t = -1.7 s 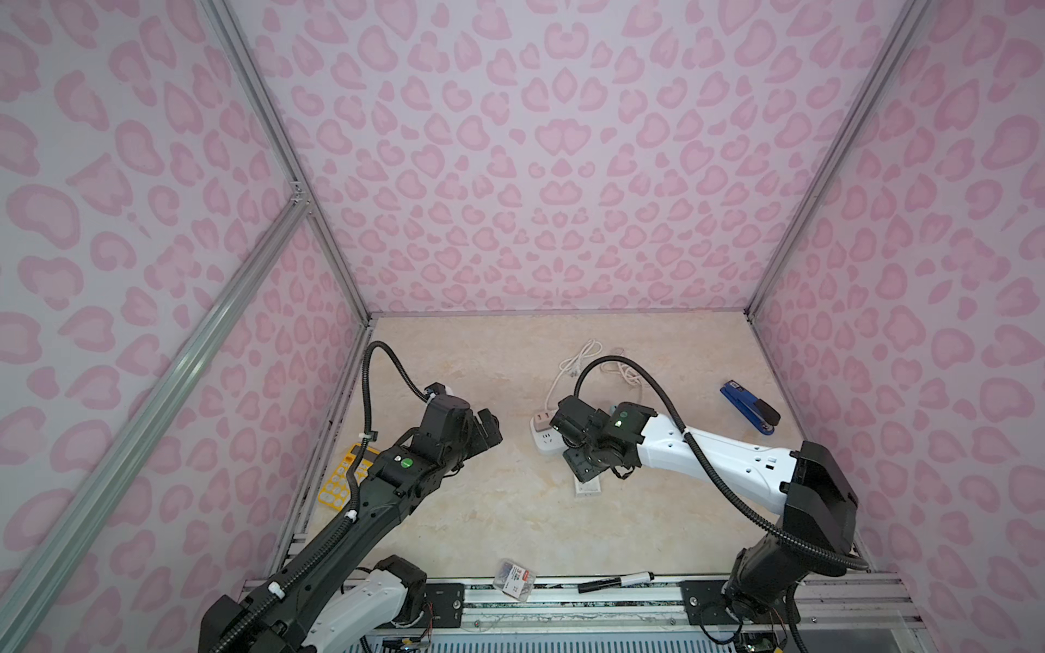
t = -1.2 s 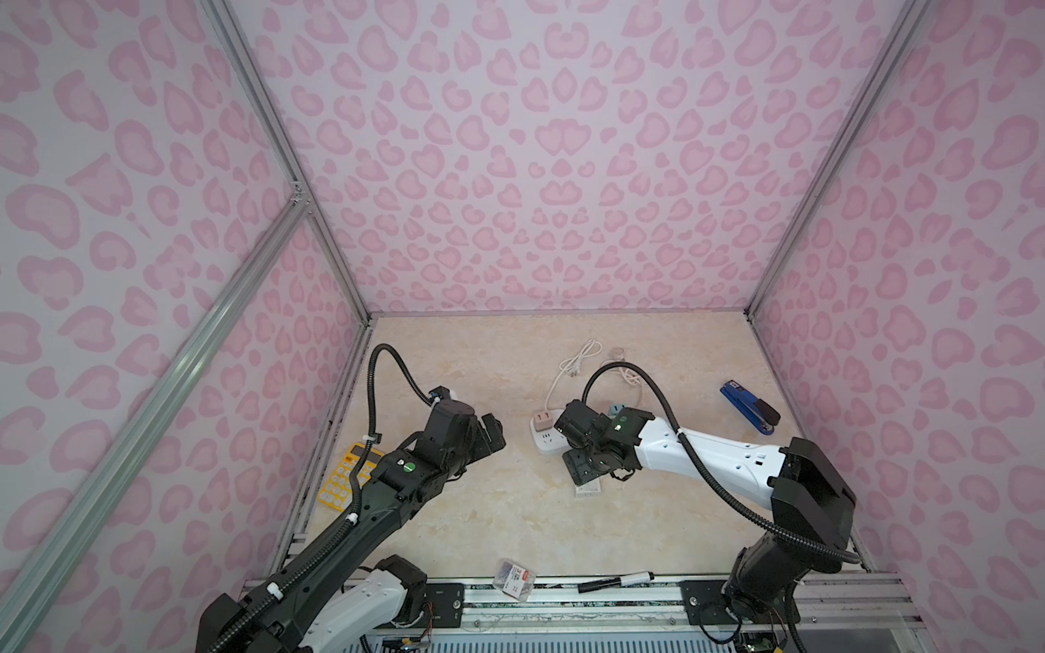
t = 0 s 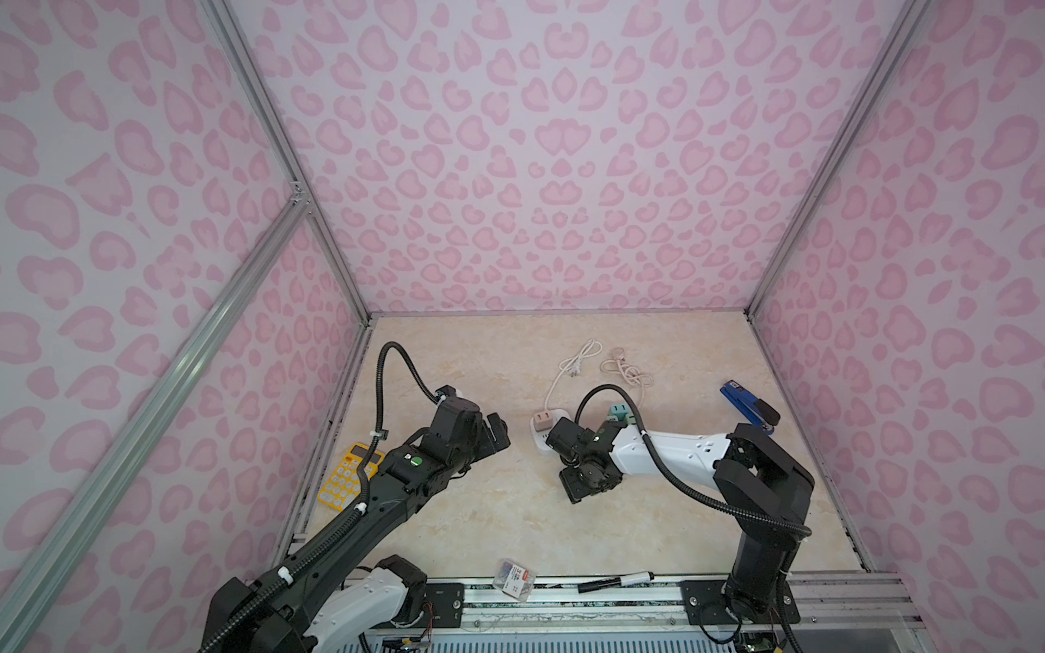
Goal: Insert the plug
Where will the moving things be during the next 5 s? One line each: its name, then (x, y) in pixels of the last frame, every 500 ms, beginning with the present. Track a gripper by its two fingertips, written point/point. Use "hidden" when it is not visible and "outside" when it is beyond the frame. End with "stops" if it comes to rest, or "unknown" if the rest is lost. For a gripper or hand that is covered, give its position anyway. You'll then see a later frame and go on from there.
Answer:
white plug adapter: hidden hidden hidden hidden (555, 457) (548, 460) (545, 457) (545, 454) (540, 445) stops
robot's left gripper: (467, 442)/(505, 425) (467, 441)/(506, 425) (467, 442)/(506, 425) (468, 448)/(506, 432) (494, 452)/(528, 442) (521, 454)/(545, 446) (537, 460)/(552, 453) (542, 458)/(551, 454) (531, 430)/(536, 418) (531, 446)/(537, 433) (536, 445)/(542, 432)
robot's right gripper: (572, 493)/(598, 481) (570, 493)/(595, 481) (573, 494)/(587, 485) (563, 491)/(575, 472) (551, 470)/(563, 452) (542, 479)/(552, 462) (538, 470)/(548, 452) (538, 471)/(549, 452) (558, 460)/(580, 423) (544, 461)/(558, 424) (538, 460)/(548, 433)

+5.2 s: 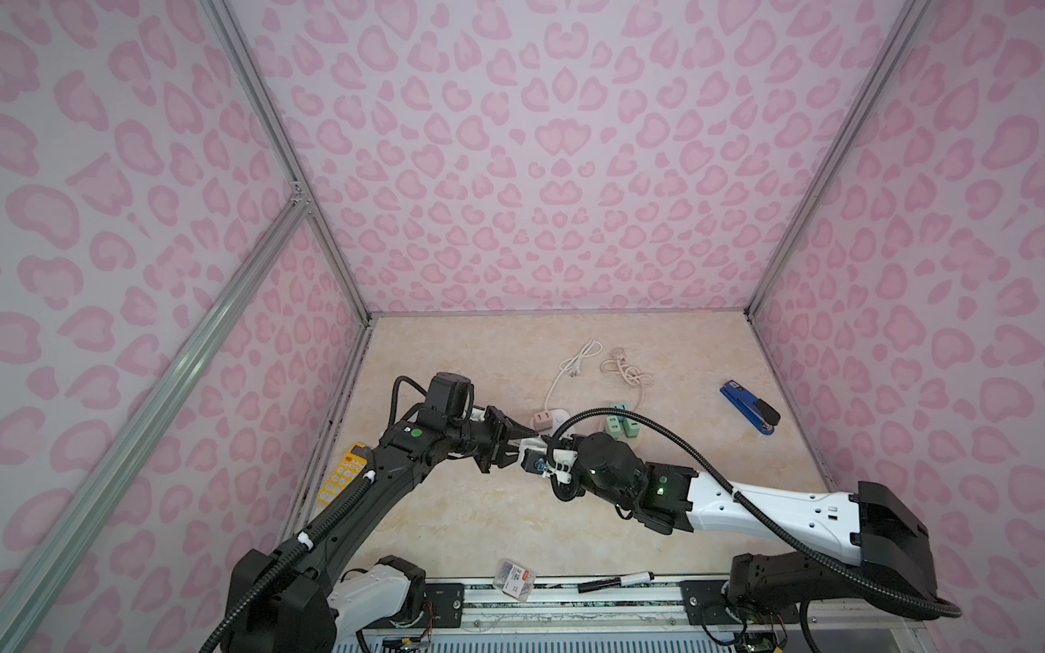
white plug adapter: (531, 447) (544, 432) (552, 434) (556, 433) (559, 432) (562, 431) (560, 427) (559, 424) (559, 420) (553, 407) (546, 394)
robot's left gripper: (533, 451)/(538, 436) (501, 438)/(519, 418) (493, 423)/(511, 418) (535, 422)/(545, 425) (545, 424)/(554, 428) (541, 425)/(551, 427) (548, 423)/(556, 425) (549, 422)/(554, 423) (547, 417)/(552, 417) (534, 405)/(538, 402) (530, 397)/(532, 393)
robot's right gripper: (540, 451)/(542, 442) (542, 442)/(548, 431) (557, 438)/(563, 432) (558, 444)/(561, 442) (562, 438)/(565, 436) (568, 436)/(570, 434) (562, 434)/(563, 432) (558, 429)/(558, 429) (553, 418)/(559, 417) (565, 397)/(570, 399) (558, 382)/(560, 387)

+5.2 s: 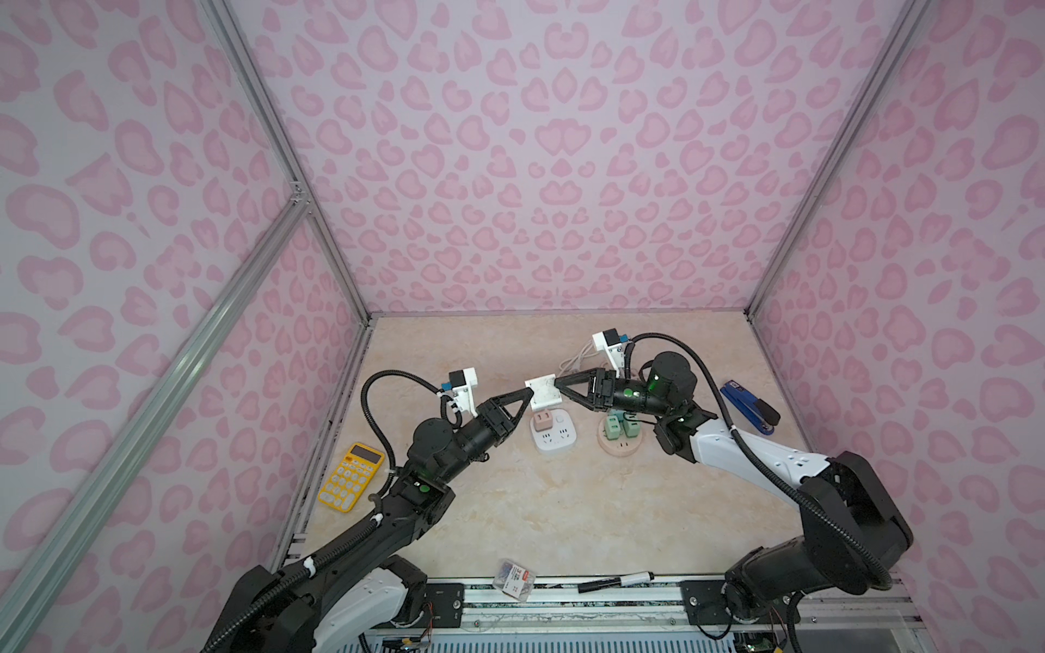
robot's left gripper: (529, 396)/(532, 392) (529, 394)/(532, 390) (503, 388)/(521, 377) (458, 427)/(485, 416) (464, 435)/(490, 424) stops
robot's right gripper: (555, 383)/(556, 387) (546, 388)/(547, 390) (548, 389)/(550, 391) (566, 421)/(575, 418) (577, 428)/(586, 424) (567, 424)/(575, 420) stops

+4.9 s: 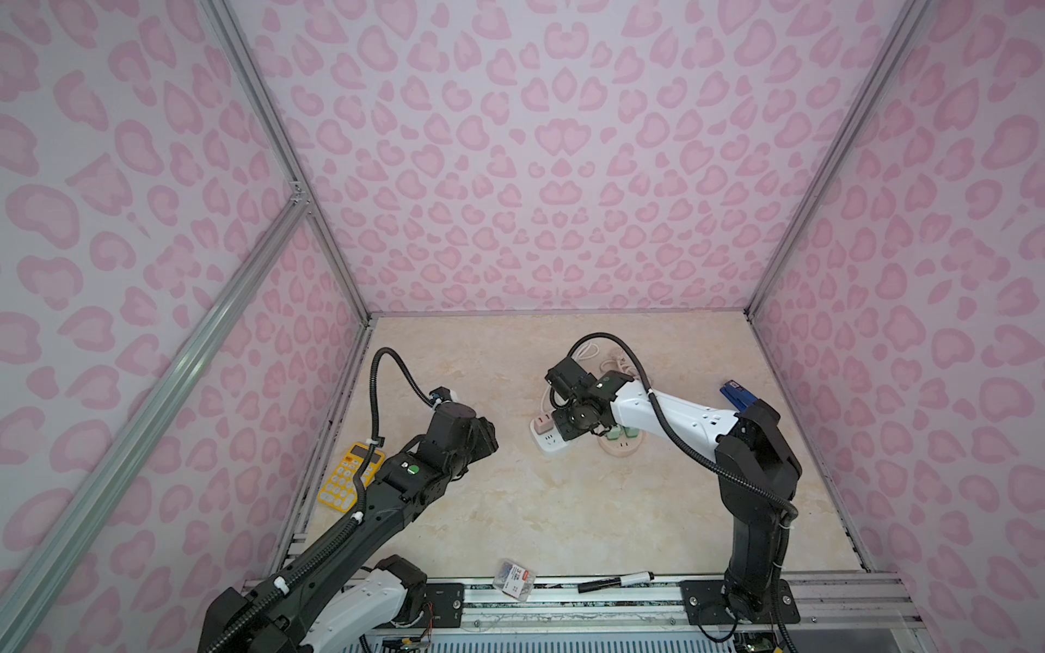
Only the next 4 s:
robot's left gripper: (468, 437)/(493, 426) (470, 438)/(495, 428) (475, 436)/(500, 425) (472, 434)/(499, 423) (456, 394)/(497, 388) (373, 425)/(414, 409) (383, 411)/(421, 396) stops
robot's right gripper: (565, 428)/(573, 423) (565, 432)/(573, 428) (570, 428)/(579, 425) (558, 432)/(599, 421) (591, 412)/(632, 398) (611, 413)/(652, 396) (671, 383)/(717, 380) (687, 423)/(729, 425) (679, 401)/(721, 401)

